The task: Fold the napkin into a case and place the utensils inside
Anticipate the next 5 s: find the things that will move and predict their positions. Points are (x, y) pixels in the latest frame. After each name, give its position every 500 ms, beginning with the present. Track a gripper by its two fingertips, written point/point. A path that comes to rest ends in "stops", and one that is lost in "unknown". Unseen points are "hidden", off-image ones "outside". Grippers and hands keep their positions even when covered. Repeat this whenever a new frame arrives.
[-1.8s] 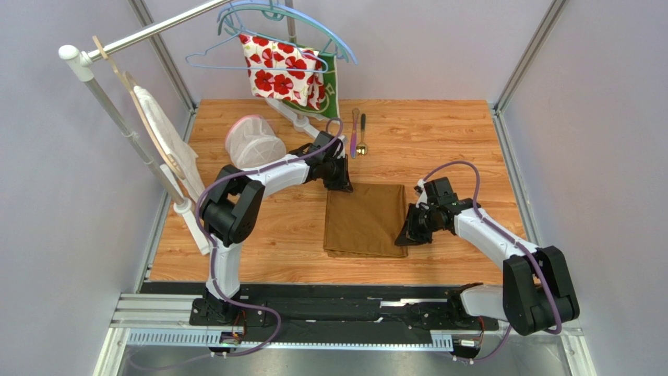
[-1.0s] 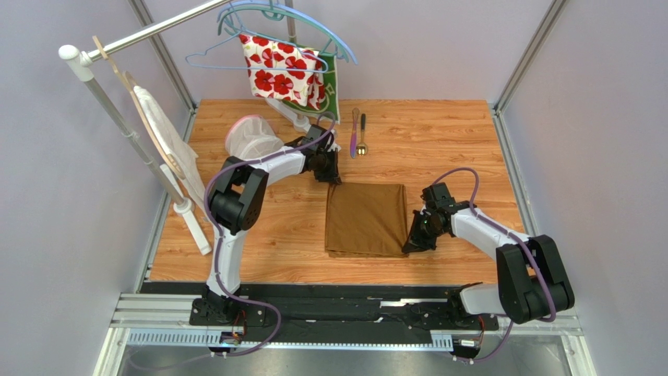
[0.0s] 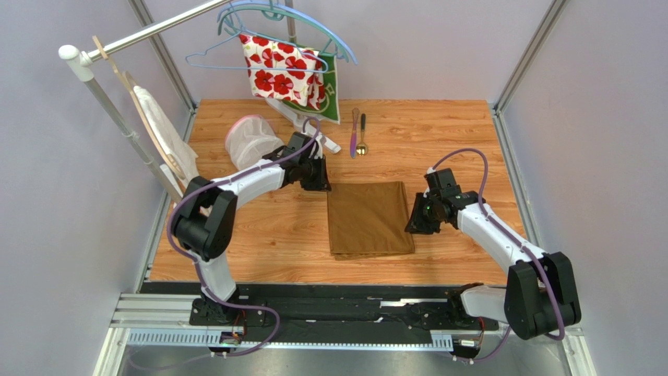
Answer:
brown napkin: (369, 219) (369, 222) (369, 223) (369, 223) (369, 223) (364, 228) (363, 233) (365, 233) (366, 234) (370, 232) (372, 232)
robot's left gripper: (329, 189)/(329, 189) (331, 187)/(331, 187) (312, 194)/(325, 192) (283, 203)/(298, 197) (279, 219)/(293, 212) (282, 219)/(300, 211) (301, 219)/(317, 210) (296, 203)/(312, 194) (311, 221)/(324, 211) (320, 221)/(335, 212) (311, 207)/(330, 199)
robot's right gripper: (407, 230)/(410, 231) (411, 241)/(411, 241) (393, 216)/(415, 216) (339, 240)/(359, 228) (335, 248)/(352, 235) (337, 243)/(338, 242) (334, 246)/(335, 246) (337, 237)/(337, 237) (336, 236)/(337, 236) (345, 235)/(345, 235) (347, 233)/(347, 233)

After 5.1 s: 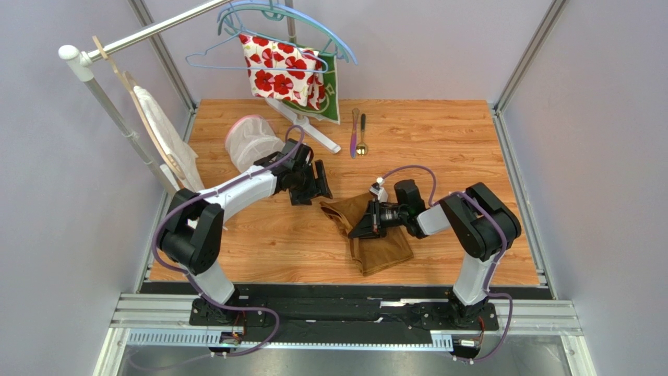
brown napkin: (373, 232) (373, 233) (364, 237) (353, 240) (360, 244) (359, 242) (358, 236) stops
robot's left gripper: (312, 203)/(331, 197) (321, 204)/(334, 202) (318, 204)/(318, 204) (319, 198)/(319, 198) (329, 199)/(329, 199) (328, 196)/(328, 196) (332, 193)/(332, 193) (335, 189)/(335, 189) (337, 190)/(337, 190) (346, 191)/(346, 191) (358, 191)/(358, 191)
robot's right gripper: (348, 234)/(348, 234) (347, 236)/(347, 236) (332, 240)/(333, 240) (324, 240)/(325, 240) (335, 242)/(335, 242) (337, 245)/(338, 246) (349, 245)/(355, 248) (362, 217)/(369, 220) (357, 206)/(358, 206) stops

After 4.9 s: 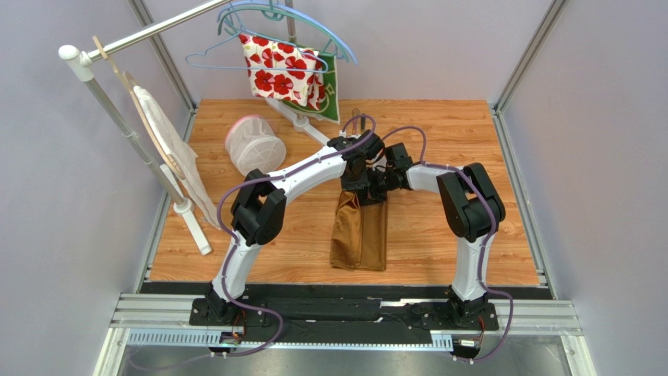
robot's left gripper: (356, 191)/(356, 191) (360, 189)/(360, 189) (363, 191)/(363, 191) (367, 192)/(367, 192) (367, 195)/(371, 194) (367, 182)/(378, 180) (355, 220)/(355, 220) (358, 241)/(358, 241) (360, 247)/(360, 247) (359, 245)/(359, 245) (348, 237)/(348, 237)
robot's right gripper: (354, 204)/(354, 204) (363, 199)/(363, 199) (367, 209)/(367, 209) (372, 206)/(372, 206) (380, 206)/(380, 206) (384, 211)/(384, 211) (374, 201)/(374, 201) (366, 204)/(366, 204) (371, 196)/(371, 196) (373, 199)/(375, 200) (359, 240)/(360, 240)

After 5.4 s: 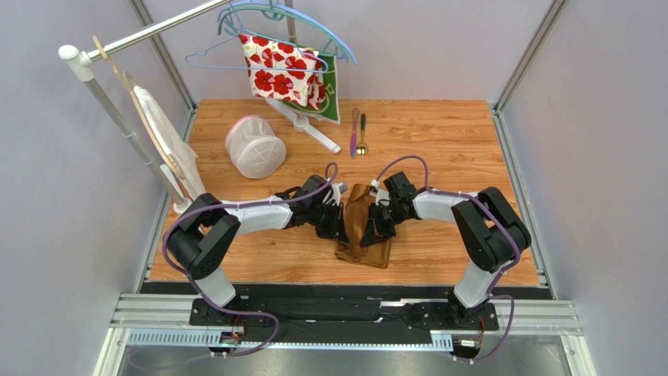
robot's left gripper: (348, 242)/(348, 242) (349, 251)/(349, 251) (347, 251)/(347, 251) (346, 268)/(346, 268) (346, 260)/(346, 260) (345, 255)/(345, 255) (343, 254)/(343, 254) (342, 192)/(342, 192) (343, 197)/(343, 197) (343, 199)/(343, 199) (348, 192)/(366, 193)
robot's right gripper: (362, 244)/(362, 244) (363, 244)/(363, 244) (362, 243)/(362, 243) (362, 243)/(362, 243) (363, 231)/(363, 231) (339, 219)/(341, 219) (335, 212)/(337, 213) (343, 184)/(343, 184) (342, 187)/(342, 187) (354, 185)/(354, 185) (386, 184)/(396, 189)

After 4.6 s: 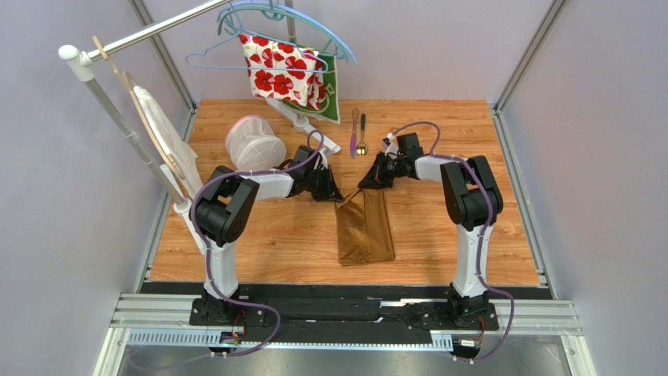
brown napkin: (365, 227) (365, 227) (365, 227) (364, 227) (362, 227) (360, 228) (363, 232) (371, 235) stops
robot's left gripper: (343, 200)/(343, 200) (364, 204)/(387, 209) (375, 236)/(397, 243) (378, 244)/(395, 250) (382, 246)/(382, 246) (382, 247)/(382, 247) (384, 248)/(384, 248) (381, 245)/(393, 249) (361, 204)/(361, 204) (361, 205)/(361, 205) (359, 197)/(359, 197)
robot's right gripper: (359, 185)/(360, 185) (400, 197)/(412, 205) (441, 209)/(458, 226) (438, 216)/(455, 232) (416, 213)/(431, 226) (390, 203)/(402, 215) (381, 200)/(389, 208) (383, 199)/(384, 199) (375, 197)/(375, 197) (365, 206)/(365, 206) (368, 208)/(368, 208)

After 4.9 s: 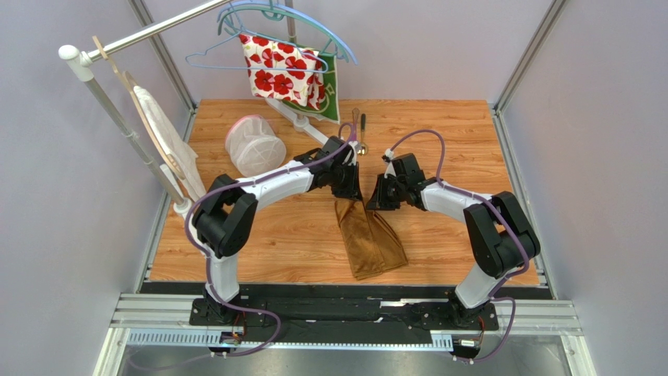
robot's left gripper: (361, 199)/(361, 199) (353, 201)/(353, 201) (358, 199)/(358, 199) (358, 200)/(358, 200) (353, 200)/(353, 200) (353, 200)/(353, 200) (345, 197)/(345, 197) (339, 209)/(339, 209) (337, 208)/(337, 208) (326, 223)/(326, 223) (330, 221)/(330, 221)
robot's right gripper: (367, 208)/(368, 208) (368, 204)/(372, 205) (367, 196)/(376, 198) (364, 192)/(365, 192) (365, 188)/(365, 189) (361, 196)/(361, 196) (363, 195)/(363, 195) (354, 203)/(354, 203) (348, 215)/(349, 215) (350, 212)/(350, 212) (349, 207)/(349, 207)

